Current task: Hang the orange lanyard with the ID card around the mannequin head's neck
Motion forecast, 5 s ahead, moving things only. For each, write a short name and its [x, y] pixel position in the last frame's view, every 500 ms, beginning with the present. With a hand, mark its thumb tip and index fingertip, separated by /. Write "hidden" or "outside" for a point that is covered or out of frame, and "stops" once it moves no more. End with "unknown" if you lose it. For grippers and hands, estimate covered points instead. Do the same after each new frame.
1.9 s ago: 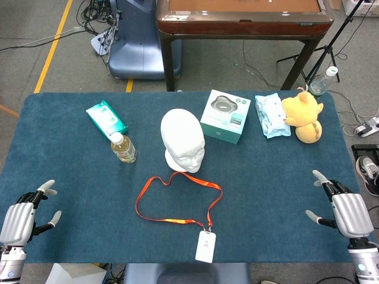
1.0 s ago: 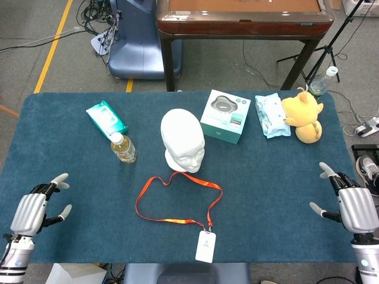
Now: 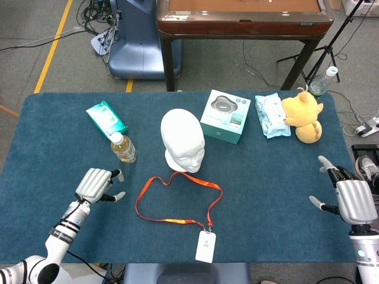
left hand: [124, 193]/[122, 180] [143, 194]/[140, 179] [147, 194]/[147, 179] [149, 192]/[149, 178] [147, 190]/[147, 177] [143, 191]/[141, 179] [143, 188]/[141, 182] [140, 188]/[140, 184] stops
right hand: [310, 197]/[320, 157] [312, 198]/[320, 158] [314, 199]/[324, 159] [318, 199]/[329, 159] [320, 200]/[331, 160] [319, 199]/[330, 159] [320, 200]/[332, 160] [319, 200]/[331, 160] [314, 201]/[322, 161] [275, 192]/[272, 161] [246, 189]/[243, 167]

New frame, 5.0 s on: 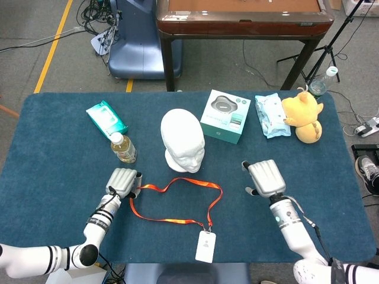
right hand: [246, 189]/[243, 167] [231, 190]/[227, 171] [218, 192]/[215, 177] [211, 193]/[210, 179] [208, 191]/[207, 179] [208, 187]/[208, 179] [209, 186]/[209, 181] [210, 189]/[210, 183] [211, 194]/[211, 185] stops

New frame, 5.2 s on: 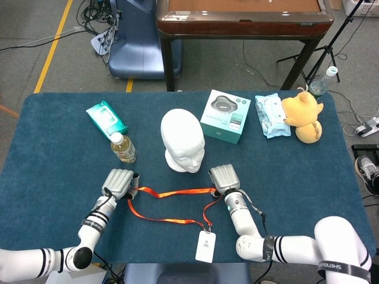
orange lanyard with ID card: [181, 221] [181, 221] [180, 221] [180, 221] [180, 221] [181, 221] [189, 204] [189, 175] [191, 153] [192, 143] [195, 139]
left hand: [137, 191]/[137, 188] [137, 190]/[137, 187] [136, 190]/[136, 187] [136, 190]/[136, 187] [136, 189]/[136, 186] [139, 187]/[139, 183] [145, 177]/[146, 173] [145, 153]/[145, 149] [146, 127]/[145, 124] [144, 111]/[143, 107] [147, 104]/[146, 100]
right hand: [212, 193]/[213, 185] [211, 192]/[211, 186] [210, 191]/[210, 186] [209, 191]/[209, 186] [208, 191]/[208, 187] [208, 189]/[210, 185] [218, 178]/[220, 174] [223, 160]/[226, 156] [232, 140]/[236, 135] [237, 131]/[241, 127] [241, 124]/[245, 121]

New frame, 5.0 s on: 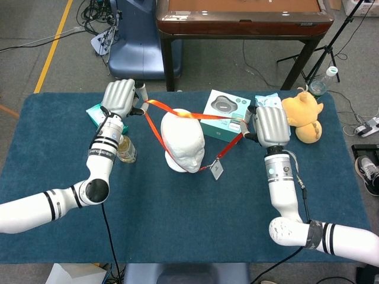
orange lanyard with ID card: [195, 139] [196, 137] [196, 139] [199, 147] [200, 151] stops
left hand: [147, 104]/[146, 100] [154, 102]/[152, 99] [155, 103]/[154, 87] [158, 104]/[153, 75] [149, 107]/[140, 82] [123, 119]/[117, 96] [90, 132]/[84, 110] [71, 138]/[68, 119] [64, 141]/[62, 122] [62, 144]/[62, 125] [62, 148]/[62, 129]
right hand: [242, 123]/[245, 121] [235, 120]/[239, 117] [229, 120]/[233, 107] [225, 128]/[229, 99] [234, 148]/[234, 114] [254, 178]/[248, 146] [267, 185]/[258, 159] [256, 178]/[246, 157] [236, 174]/[227, 154] [226, 174]/[216, 155] [221, 176]/[211, 156]

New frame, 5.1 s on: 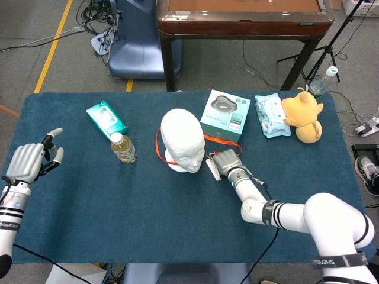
orange lanyard with ID card: [199, 153] [197, 160] [191, 169] [192, 167] [193, 167] [193, 167] [192, 169] [189, 186] [189, 199] stops
left hand: [62, 149]/[62, 130] [63, 150]/[64, 132] [63, 151]/[65, 133] [66, 153]/[66, 134] [67, 153]/[68, 135] [67, 154]/[69, 135] [67, 154]/[69, 137] [69, 156]/[70, 138] [71, 156]/[72, 138] [74, 157]/[75, 139] [74, 157]/[75, 139]
right hand: [220, 176]/[210, 156] [220, 192]/[210, 174] [212, 217]/[195, 199] [230, 213]/[210, 182] [237, 205]/[222, 174] [229, 196]/[218, 174] [230, 200]/[219, 179] [227, 224]/[210, 203] [230, 236]/[212, 216] [233, 242]/[214, 221] [227, 251]/[206, 231]

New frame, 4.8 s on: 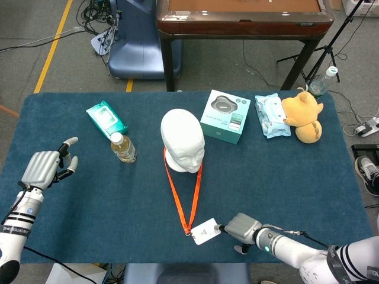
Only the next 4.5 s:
orange lanyard with ID card: [189, 199] [189, 198] [188, 196] [190, 189] stops
left hand: [76, 157]/[77, 139] [72, 157]/[73, 138] [69, 157]/[70, 138] [68, 157]/[69, 138] [69, 158]/[70, 139] [71, 158]/[72, 140] [72, 159]/[73, 141] [70, 159]/[71, 141] [62, 160]/[63, 143] [53, 167]/[50, 147]
right hand: [235, 247]/[216, 227] [218, 253]/[196, 234] [211, 249]/[189, 231] [209, 228]/[191, 208] [219, 222]/[203, 201] [229, 226]/[213, 205] [228, 232]/[212, 211] [222, 242]/[203, 222] [243, 215]/[227, 190] [277, 200]/[268, 163]

